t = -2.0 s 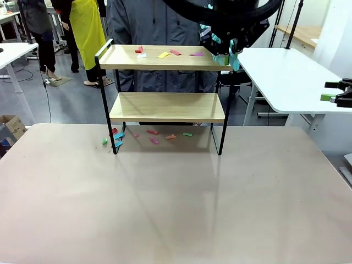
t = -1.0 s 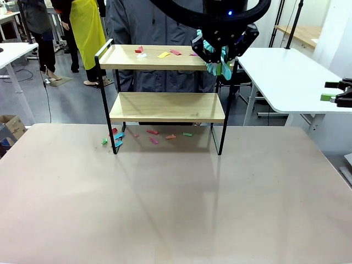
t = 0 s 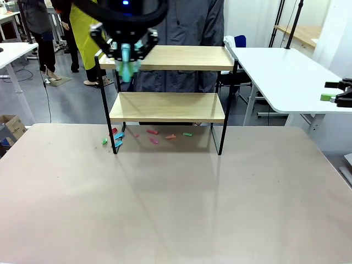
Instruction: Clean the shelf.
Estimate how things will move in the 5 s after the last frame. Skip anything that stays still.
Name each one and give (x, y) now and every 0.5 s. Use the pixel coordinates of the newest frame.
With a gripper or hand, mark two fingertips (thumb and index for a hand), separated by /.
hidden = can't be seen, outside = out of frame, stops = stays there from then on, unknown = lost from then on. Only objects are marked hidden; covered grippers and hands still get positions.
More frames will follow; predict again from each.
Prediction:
turquoise microfiber duster: (128, 56) (116, 51) (104, 45) (112, 18) (130, 20) (107, 76) (93, 125) (109, 142) (106, 138) stops
robot's left gripper: (132, 73)/(126, 73) (84, 63)/(78, 62) (89, 61)/(83, 59) (102, 22)/(96, 21) (111, 22)/(106, 23) (33, 72)/(31, 70) (22, 108)/(21, 103) (48, 128)/(48, 124) (44, 124)/(44, 120) stops

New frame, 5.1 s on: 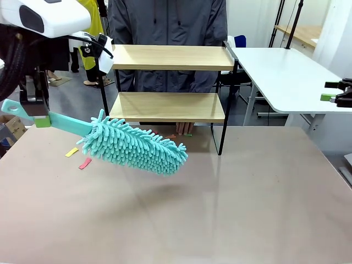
turquoise microfiber duster: (106, 138) (106, 138) (106, 138) (108, 141) (138, 157) (158, 161) (173, 161) (188, 161) (193, 153) (197, 149) (199, 149)
human hand on the right: (177, 131)/(180, 135) (177, 132)/(180, 135) (177, 132)/(180, 135) (177, 132)/(180, 135) (186, 106)/(188, 114) outside outside outside outside outside outside
robot's left gripper: (44, 124)/(44, 120) (44, 124)/(44, 120) (44, 124)/(44, 120) (45, 125)/(45, 121) (88, 162)/(86, 158) (130, 180)/(126, 177) (160, 182)/(156, 180) (164, 184)/(159, 181) (185, 177)/(181, 176) (200, 173)/(196, 172) (203, 174)/(199, 174)

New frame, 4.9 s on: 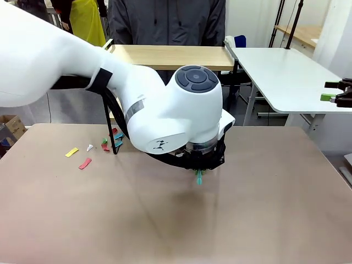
turquoise microfiber duster: (199, 148) (200, 153) (184, 153) (143, 154) (122, 153) (127, 146) (144, 143) (165, 150) (115, 184) (107, 176) (103, 177)
robot's left gripper: (202, 172)/(198, 172) (205, 178)/(201, 178) (189, 179)/(185, 179) (136, 183)/(132, 183) (109, 179)/(105, 178) (118, 169)/(114, 169) (126, 163)/(122, 162) (121, 169)/(119, 168) (45, 186)/(46, 183) (32, 166)/(33, 163) (28, 168)/(29, 165)

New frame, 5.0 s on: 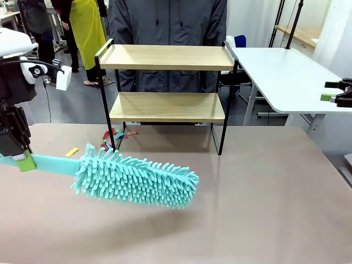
turquoise microfiber duster: (103, 177) (103, 177) (117, 173) (142, 171) (154, 157) (159, 149) stops
robot's left gripper: (28, 168)/(29, 165) (27, 168)/(29, 165) (41, 163)/(43, 159) (64, 166)/(66, 162) (82, 160)/(83, 157) (86, 152)/(87, 149) stops
robot's right gripper: (325, 86)/(322, 96) (325, 86)/(322, 96) (327, 54)/(331, 66) (296, 59)/(308, 64) (274, 99)/(285, 105) (275, 104)/(285, 111) (265, 114)/(275, 123) (243, 135)/(250, 149) (225, 141)/(232, 155) (204, 141)/(212, 157) (196, 147)/(200, 156)

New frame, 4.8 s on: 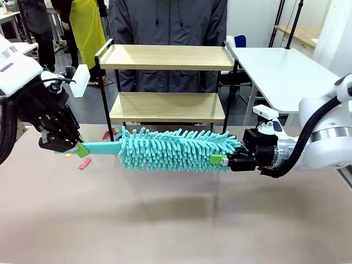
turquoise microfiber duster: (157, 150) (157, 150) (157, 150) (157, 150) (157, 151) (157, 152) (164, 131) (183, 59) (249, 11) (281, 24) (301, 51)
robot's left gripper: (84, 153)/(85, 150) (84, 153)/(85, 150) (84, 153)/(85, 150) (78, 160)/(85, 138) (59, 136)/(69, 113) outside/(16, 90) outside/(13, 93) stops
robot's right gripper: (196, 145)/(202, 157) (195, 146)/(200, 156) (195, 151)/(197, 154) (196, 153)/(197, 156) (196, 153)/(197, 156) (196, 153)/(197, 156) (200, 140)/(202, 143) (224, 71)/(226, 73) (283, 9)/(282, 9) (350, 15)/(346, 14) (343, 52)/(339, 52)

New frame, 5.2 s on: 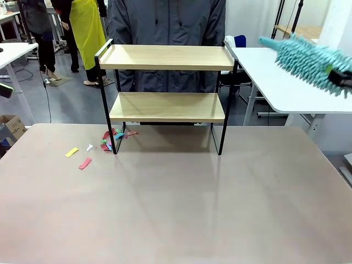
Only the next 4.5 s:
turquoise microfiber duster: (310, 62) (297, 86) stops
human hand on the right: outside outside outside outside (272, 66)/(259, 84) (269, 67)/(261, 78) stops
robot's right gripper: (329, 70)/(325, 70) (310, 93)/(306, 92) (313, 92)/(309, 91) (312, 92)/(309, 92) (312, 92)/(309, 92) (312, 92)/(309, 91) (316, 93)/(307, 91) (330, 85)/(313, 80) outside outside

